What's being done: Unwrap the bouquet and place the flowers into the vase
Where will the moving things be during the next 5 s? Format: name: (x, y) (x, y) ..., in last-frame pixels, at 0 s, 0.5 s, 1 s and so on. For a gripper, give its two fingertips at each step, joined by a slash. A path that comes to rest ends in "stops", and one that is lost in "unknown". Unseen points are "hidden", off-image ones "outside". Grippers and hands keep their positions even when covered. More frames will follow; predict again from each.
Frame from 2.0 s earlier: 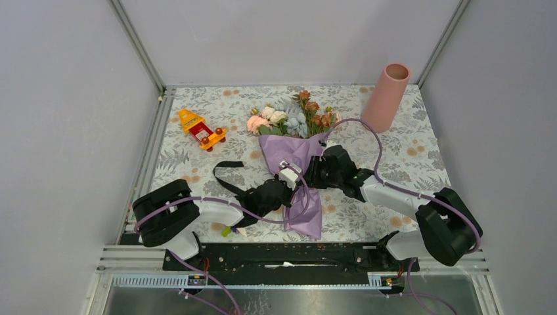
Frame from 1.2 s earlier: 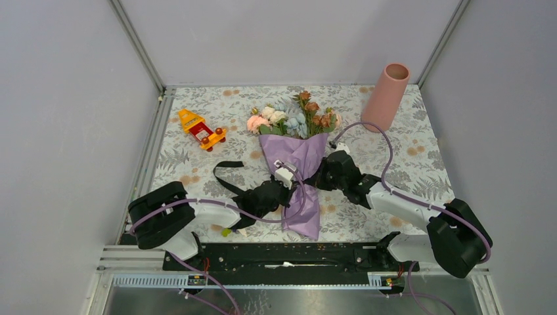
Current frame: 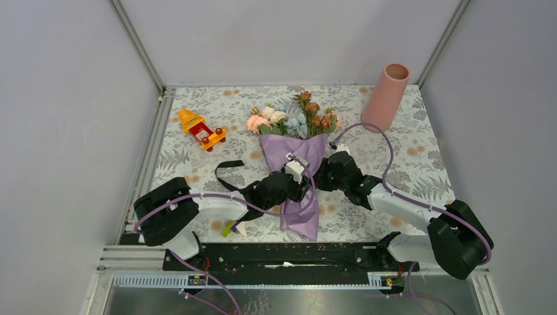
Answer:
robot's left gripper: (302, 178)/(310, 184) (305, 179)/(308, 181) (305, 181)/(305, 181) (291, 184)/(292, 184) (303, 174)/(312, 182) (303, 178)/(311, 185) (308, 180)/(309, 181) (297, 182)/(297, 182) (285, 183)/(288, 184) (292, 182)/(292, 182) (293, 184)/(294, 184)
robot's right gripper: (310, 180)/(310, 180) (310, 180)/(310, 180) (312, 180)/(312, 180) (315, 181)/(315, 181) (315, 181)/(315, 181) (316, 181)/(316, 181) (315, 181)/(315, 181) (318, 182)/(318, 182) (319, 186)/(319, 186) (304, 179)/(307, 179) (298, 181)/(303, 181)

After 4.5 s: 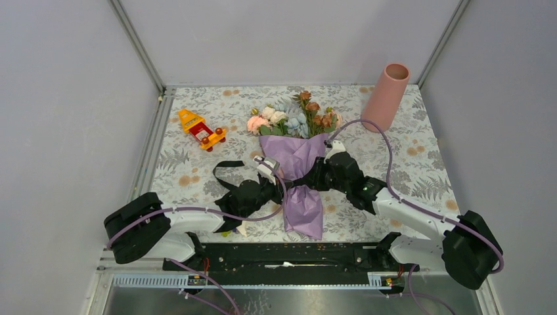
robot's left gripper: (292, 181)/(293, 182) (294, 184)/(294, 184) (295, 185)/(295, 185) (293, 185)/(293, 186) (285, 191)/(286, 191) (287, 192)/(287, 192) (287, 193)/(288, 193) (288, 193)/(288, 193) (286, 193)/(286, 193) (280, 195)/(281, 196) (280, 196)/(281, 196)
robot's right gripper: (302, 179)/(306, 179) (297, 181)/(302, 181) (295, 180)/(298, 180) (303, 177)/(303, 177) (314, 182)/(314, 182) (295, 179)/(302, 178) (295, 185)/(303, 185) (296, 185)/(299, 184) (302, 182)/(302, 182) (310, 183)/(310, 183) (293, 186)/(299, 185)

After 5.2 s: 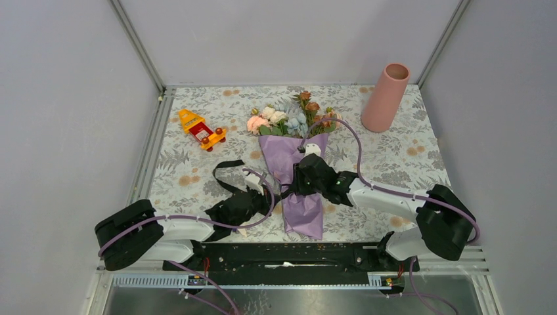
robot's left gripper: (280, 196)/(281, 196) (281, 198)/(281, 198) (279, 197)/(280, 197) (276, 193)/(283, 197) (284, 181)/(297, 191) (294, 182)/(301, 188) (294, 186)/(299, 191) (296, 189)/(297, 190) (293, 191)/(293, 191) (289, 191)/(292, 194) (285, 180)/(293, 188)
robot's right gripper: (292, 186)/(298, 185) (291, 183)/(292, 183) (301, 183)/(301, 183) (304, 185)/(304, 185) (302, 186)/(302, 186) (302, 187)/(302, 187) (302, 187)/(302, 187) (303, 187)/(303, 187) (308, 187)/(308, 187) (305, 188)/(313, 186) (301, 190)/(310, 188)

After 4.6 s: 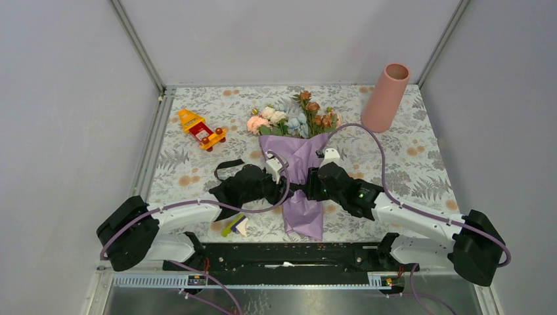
robot's left gripper: (288, 188)/(293, 193) (283, 180)/(291, 189) (284, 178)/(293, 187) (290, 184)/(290, 185) (290, 185)/(291, 185) (291, 185)/(291, 185) (291, 184)/(291, 185) (284, 181)/(284, 181) (272, 188)/(273, 188) (269, 183)/(283, 190) (293, 188)/(300, 196)
robot's right gripper: (303, 189)/(312, 187) (300, 190)/(309, 188) (299, 191)/(308, 189) (296, 187)/(307, 185) (298, 184)/(305, 183) (294, 183)/(300, 182) (297, 183)/(297, 183) (302, 179)/(302, 179) (309, 187)/(309, 187) stops

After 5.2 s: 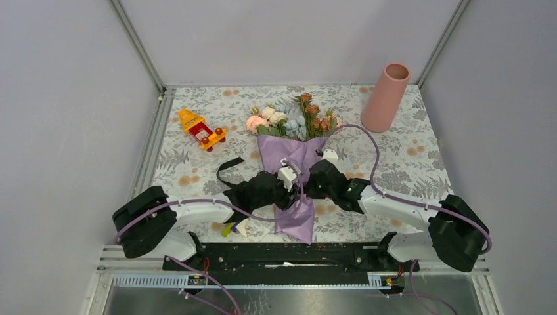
robot's left gripper: (294, 189)/(300, 196) (298, 191)/(301, 194) (297, 189)/(297, 189) (281, 194)/(281, 194) (260, 193)/(269, 195) (281, 182)/(297, 196) (290, 184)/(298, 193) (285, 183)/(285, 184) (273, 193)/(274, 193) stops
robot's right gripper: (306, 188)/(306, 188) (306, 188)/(306, 188) (309, 188)/(309, 188) (310, 187)/(310, 187) (313, 191)/(313, 191) (312, 191)/(312, 191) (312, 191)/(312, 191) (317, 190)/(317, 190) (315, 191)/(315, 191) (311, 191)/(325, 189) (282, 198)/(290, 194)

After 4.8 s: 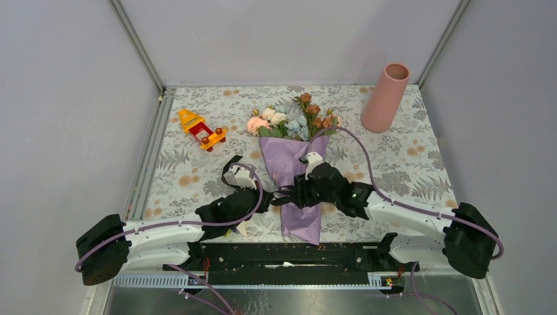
black ribbon: (272, 191) (272, 191) (274, 191) (285, 193) (286, 195) (285, 196) (285, 197) (285, 197) (286, 195) (291, 190) (300, 190)
robot's right gripper: (290, 198)/(298, 194) (280, 201)/(288, 197) (287, 194)/(287, 194) (329, 196)/(331, 196) (315, 194)/(337, 188) (287, 197)/(303, 185) (291, 191)/(297, 186) (286, 196)/(298, 186) (292, 194)/(295, 191) (320, 180)/(320, 180) (355, 195)/(355, 195)

